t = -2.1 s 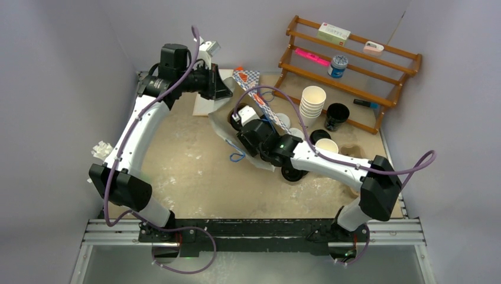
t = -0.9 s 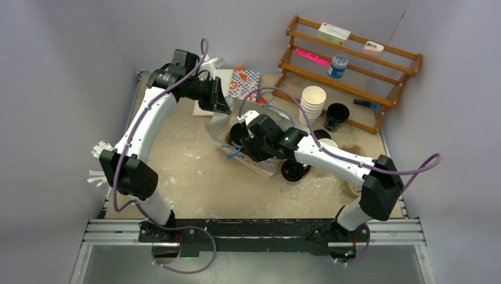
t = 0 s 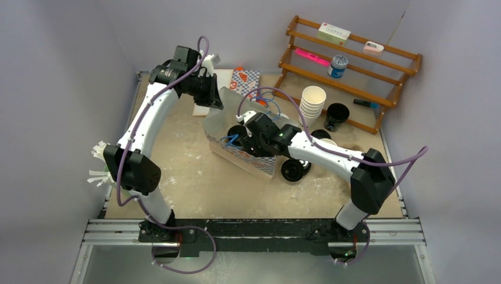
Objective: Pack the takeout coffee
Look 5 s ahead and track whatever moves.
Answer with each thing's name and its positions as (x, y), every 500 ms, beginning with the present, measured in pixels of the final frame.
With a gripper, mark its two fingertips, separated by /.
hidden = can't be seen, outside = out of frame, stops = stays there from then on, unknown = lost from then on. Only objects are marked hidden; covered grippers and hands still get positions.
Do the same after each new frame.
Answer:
robot's left gripper: (222, 107)/(223, 106) (222, 106)/(223, 106) (222, 105)/(223, 105) (222, 105)/(223, 105) (222, 105)/(223, 105) (209, 107)/(210, 107) (176, 94)/(194, 93) (137, 126)/(149, 121) (120, 151)/(127, 147) (110, 143)/(115, 140) (104, 142)/(109, 139)
robot's right gripper: (251, 158)/(264, 148) (250, 158)/(263, 149) (251, 159)/(264, 150) (249, 158)/(267, 146) (246, 144)/(266, 132) (238, 124)/(260, 111) (240, 115)/(263, 103) (244, 112)/(268, 102) (243, 114)/(266, 104) (238, 114)/(261, 104) (237, 112)/(260, 102)

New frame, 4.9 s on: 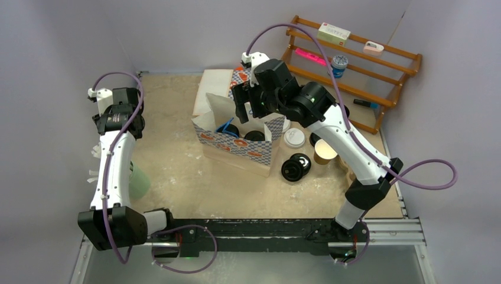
white wrapped straw: (114, 161) (114, 161) (114, 161) (123, 130) (132, 98) (153, 79) (196, 89) (220, 105) hidden hidden hidden
robot's left gripper: (104, 142)/(110, 139) (104, 144)/(110, 141) (107, 143)/(108, 143) (102, 136)/(103, 135) (82, 89)/(83, 88) (129, 47)/(130, 47) (163, 62)/(164, 61) (204, 78)/(205, 77) (191, 94)/(208, 81) (125, 132)/(137, 124) (106, 148)/(114, 143)
robot's right gripper: (237, 112)/(260, 102) (235, 113)/(258, 103) (236, 112)/(258, 102) (236, 113)/(258, 102) (238, 111)/(261, 101) (265, 100)/(291, 95) (273, 98)/(300, 96) (274, 98)/(301, 95) (272, 99)/(298, 96) (261, 96)/(288, 92) (251, 102)/(275, 96)

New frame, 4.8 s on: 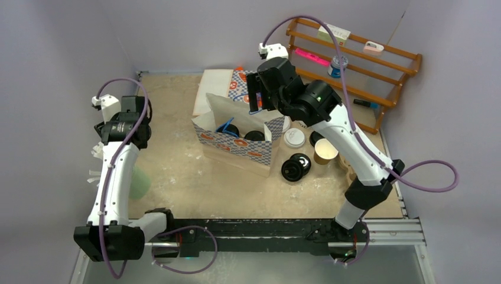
white wrapped straw: (113, 160) (113, 160) (113, 160) (113, 160) hidden (130, 112) (148, 107) (179, 98) (213, 97) hidden hidden
robot's left gripper: (108, 149)/(118, 143) (106, 145)/(113, 141) (107, 147)/(115, 144) (109, 146)/(111, 144) (106, 142)/(107, 142) (100, 113)/(101, 112) (108, 65)/(109, 64) (160, 63)/(161, 63) (191, 63)/(191, 63) (226, 86)/(239, 78) (198, 96)/(215, 97)
robot's right gripper: (254, 99)/(279, 93) (250, 106)/(274, 100) (248, 107)/(272, 101) (248, 107)/(272, 101) (248, 108)/(272, 101) (249, 110)/(272, 103) (257, 100)/(282, 95) (275, 91)/(303, 89) (284, 90)/(311, 89) (281, 91)/(310, 90) (267, 119)/(293, 117)

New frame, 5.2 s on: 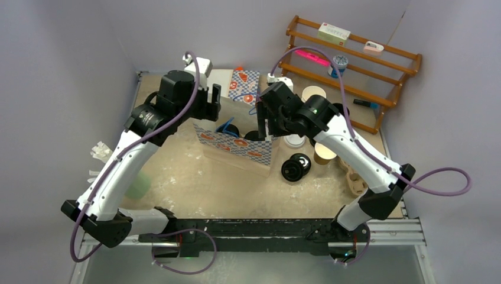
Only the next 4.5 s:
robot's left gripper: (198, 101)/(220, 106) (204, 112)/(219, 119) (197, 111)/(213, 117) (202, 111)/(216, 115) (180, 92)/(205, 95) (165, 127)/(190, 123) (156, 135)/(178, 128) (155, 128)/(177, 126) (157, 129)/(179, 127) (162, 132)/(183, 130)
robot's right gripper: (263, 130)/(284, 128) (271, 132)/(271, 132) (275, 121)/(275, 121) (279, 115)/(286, 114) (294, 105)/(320, 105) (316, 133)/(340, 137) (331, 135)/(351, 144) (328, 126)/(349, 134) (322, 128)/(343, 132) (320, 127)/(341, 129)

